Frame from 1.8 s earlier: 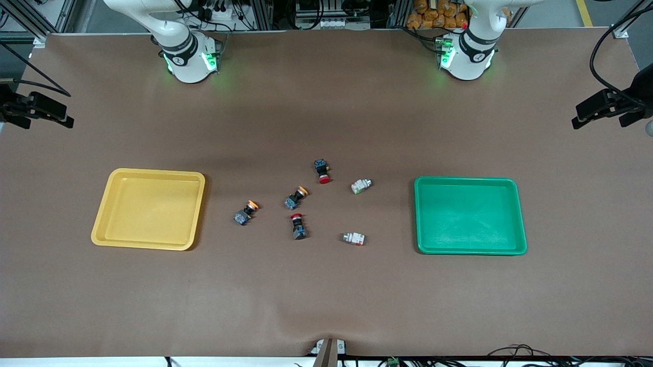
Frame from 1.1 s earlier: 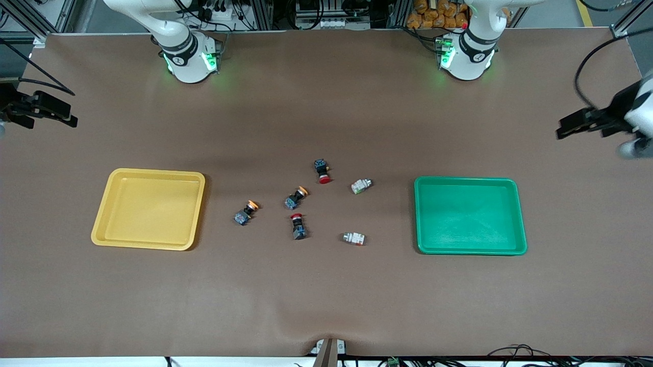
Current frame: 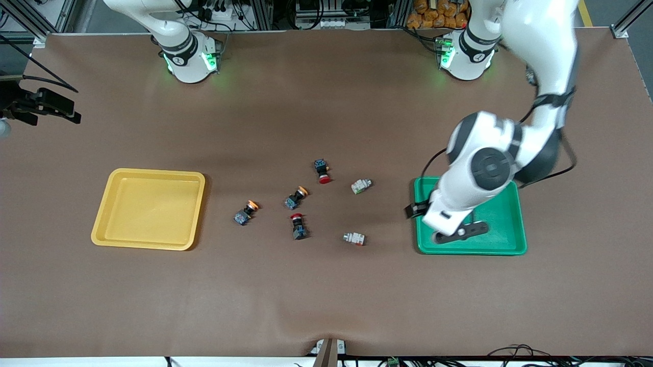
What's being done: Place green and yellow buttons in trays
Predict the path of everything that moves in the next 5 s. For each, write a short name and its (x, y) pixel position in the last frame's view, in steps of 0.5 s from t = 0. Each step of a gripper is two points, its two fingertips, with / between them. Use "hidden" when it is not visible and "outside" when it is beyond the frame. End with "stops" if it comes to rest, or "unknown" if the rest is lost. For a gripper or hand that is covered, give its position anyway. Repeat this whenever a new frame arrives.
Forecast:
robot's left gripper: (413, 216)/(444, 209) (378, 240)/(401, 225) (361, 253)/(380, 236) (354, 257)/(373, 240) (352, 255)/(369, 238) (352, 253)/(369, 236) (345, 248)/(362, 233) (354, 247)/(360, 241) (379, 231)/(387, 225) (431, 224)/(441, 220) (434, 226)/(455, 219)
robot's right gripper: (39, 122)/(79, 120) (40, 125)/(79, 123) (70, 154)/(108, 150) (111, 179)/(144, 174) (161, 208)/(189, 208) (200, 220)/(226, 227) (206, 237)/(230, 245) (196, 240)/(220, 249) (193, 238)/(215, 250) (216, 224)/(238, 238) (229, 212)/(250, 226)

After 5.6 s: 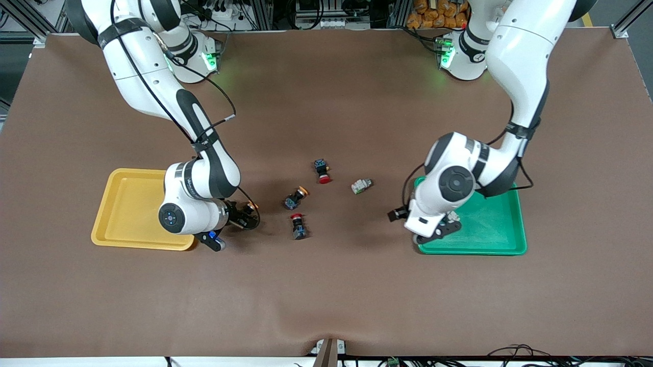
white button switch with green part: (361, 186) hidden hidden hidden hidden hidden hidden hidden (471, 218) hidden (475, 219)
yellow-capped push button: (246, 212) (212, 217) (178, 222) (147, 225) (133, 219) (133, 215) hidden hidden (133, 215) stops
robot's left gripper: (396, 218)/(422, 208) (366, 204)/(391, 193) (350, 196)/(374, 186) (352, 195)/(376, 185) (351, 195)/(375, 185) (351, 194)/(374, 184) (354, 193)/(370, 186) (400, 213)/(417, 206) (451, 222)/(469, 216) (470, 225)/(493, 217) (469, 232)/(496, 223)
robot's right gripper: (235, 205)/(255, 218) (243, 209)/(252, 216) (206, 223)/(215, 228) (146, 219)/(155, 221) (119, 209)/(134, 211) (151, 210)/(172, 212) (199, 202)/(220, 212) (245, 196)/(264, 213) (278, 191)/(296, 208) (287, 186)/(305, 202) (294, 190)/(304, 198)

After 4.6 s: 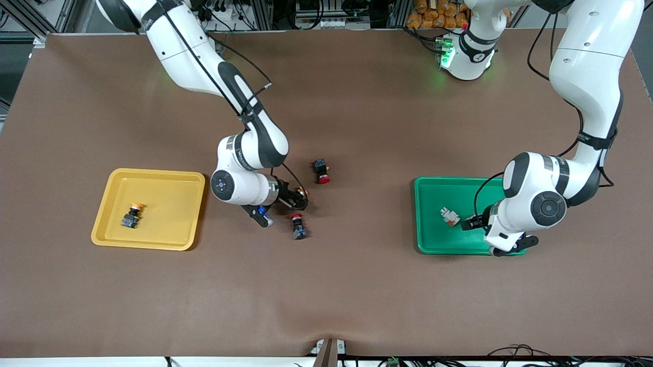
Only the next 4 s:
yellow-capped push button: (296, 197) (295, 197) (253, 202) (204, 208) (161, 207) (176, 191) stops
robot's left gripper: (467, 226)/(493, 217) (471, 235)/(498, 225) (492, 237)/(523, 231) (513, 195)/(553, 194) (555, 147)/(598, 151) (566, 128)/(610, 131) (568, 128)/(612, 131) (573, 125)/(619, 128) (568, 128)/(613, 131)
robot's right gripper: (288, 185)/(306, 201) (295, 192)/(302, 197) (267, 197)/(273, 202) (203, 204)/(211, 209) (156, 202)/(164, 205) (109, 208)/(132, 211) (60, 191)/(93, 191) (33, 149)/(68, 147) (32, 132)/(71, 131)

